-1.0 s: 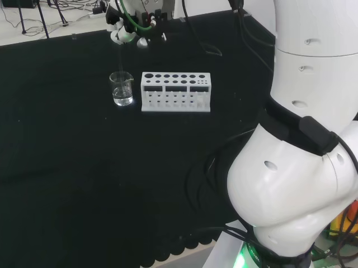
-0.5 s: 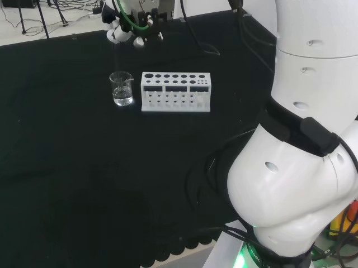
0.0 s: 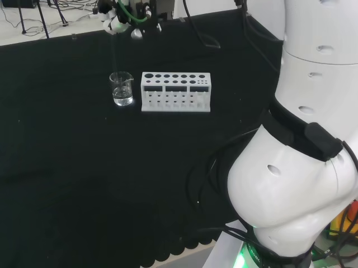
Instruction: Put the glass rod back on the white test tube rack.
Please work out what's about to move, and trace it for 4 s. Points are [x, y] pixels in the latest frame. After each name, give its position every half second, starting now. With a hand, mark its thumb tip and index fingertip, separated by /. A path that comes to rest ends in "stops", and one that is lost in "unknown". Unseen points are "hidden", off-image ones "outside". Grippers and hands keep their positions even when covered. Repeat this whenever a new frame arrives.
glass rod: [115, 55] [126, 43] [148, 37] [162, 39] [164, 44] [166, 50] [166, 62] [166, 69] [166, 71]
five-fingered robot hand: [113, 26]/[112, 32] [125, 13]/[122, 19] [147, 7]/[145, 13] [162, 9]/[160, 15] [164, 15]/[163, 21] [167, 20]/[166, 27] [167, 33]/[166, 40] [166, 41]/[165, 47] [172, 41]/[169, 47]

